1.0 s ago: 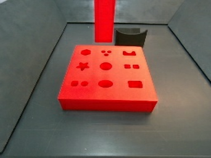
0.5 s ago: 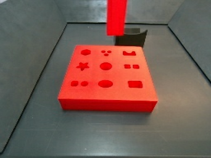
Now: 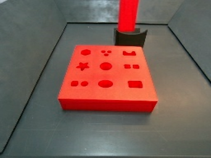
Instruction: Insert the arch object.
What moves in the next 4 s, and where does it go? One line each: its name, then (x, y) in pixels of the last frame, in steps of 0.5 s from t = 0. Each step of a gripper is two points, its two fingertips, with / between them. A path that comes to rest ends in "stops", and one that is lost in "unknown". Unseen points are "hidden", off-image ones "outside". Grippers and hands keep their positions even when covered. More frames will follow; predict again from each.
red arch peg: (129, 5) (139, 16) (140, 18) (142, 20) (140, 22) (137, 26) (134, 29) (131, 33) (134, 43)
gripper: outside outside outside outside/(136, 1) (149, 4)/(135, 5) (147, 10)/(133, 11) (143, 14)/(129, 14) (139, 19)/(125, 19) (141, 33)/(128, 33)

